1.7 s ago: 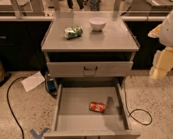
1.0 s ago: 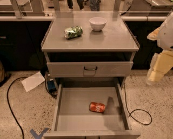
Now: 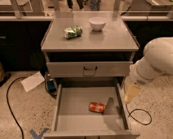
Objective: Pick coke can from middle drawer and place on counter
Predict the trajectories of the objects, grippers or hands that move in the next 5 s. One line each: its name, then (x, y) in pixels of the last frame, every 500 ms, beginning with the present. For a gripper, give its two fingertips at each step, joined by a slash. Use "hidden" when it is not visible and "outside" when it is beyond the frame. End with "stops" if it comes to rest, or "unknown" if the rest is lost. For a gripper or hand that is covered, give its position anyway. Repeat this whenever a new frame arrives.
robot gripper with yellow fingers: (126, 102)/(130, 67) (123, 103)/(130, 71) (119, 106)/(127, 75) (111, 110)/(121, 80) (103, 114)/(114, 86) (98, 116)/(109, 90) (96, 117)/(107, 92) (91, 120)/(103, 95) (88, 122)/(100, 98) (88, 123)/(99, 101) (88, 122)/(100, 102)

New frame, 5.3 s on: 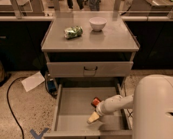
red coke can: (99, 104) (96, 106) (87, 110) stops
robot gripper with yellow fingers: (89, 122)/(100, 102) (90, 119)/(98, 105) (92, 114)/(95, 110) (93, 113)/(94, 111) (93, 113)/(94, 111) (91, 116)/(95, 108) (88, 121)/(99, 103) (88, 122)/(99, 101) (87, 119)/(97, 98) (86, 120)/(92, 98) (85, 121)/(89, 98)

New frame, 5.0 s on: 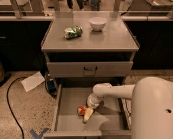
red coke can: (86, 110) (85, 110) (83, 110) (83, 108) (83, 108) (83, 108) (84, 109) (88, 102) (95, 91) (94, 76) (87, 60)
robot gripper with yellow fingers: (85, 121)/(89, 98) (85, 122)/(89, 100) (84, 122)/(88, 101) (84, 116)/(87, 102) (84, 114)/(86, 102) (84, 115)/(87, 103) (85, 115)/(89, 103) (90, 109)/(93, 97) (96, 101)/(99, 87) (96, 85)/(99, 70) (90, 69)/(93, 53)

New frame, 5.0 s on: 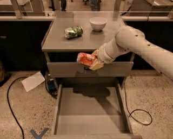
red coke can: (87, 60) (87, 58) (86, 53) (89, 36) (92, 22) (95, 23) (95, 29) (93, 34) (92, 36) stops
robot gripper with yellow fingers: (90, 69)/(93, 53) (90, 67)/(93, 52) (89, 62)/(91, 46) (92, 46)/(95, 29) (95, 33)/(98, 15) (98, 32)/(101, 16) (98, 37)/(101, 22) (96, 41)/(98, 27) (95, 43)/(97, 29) stops

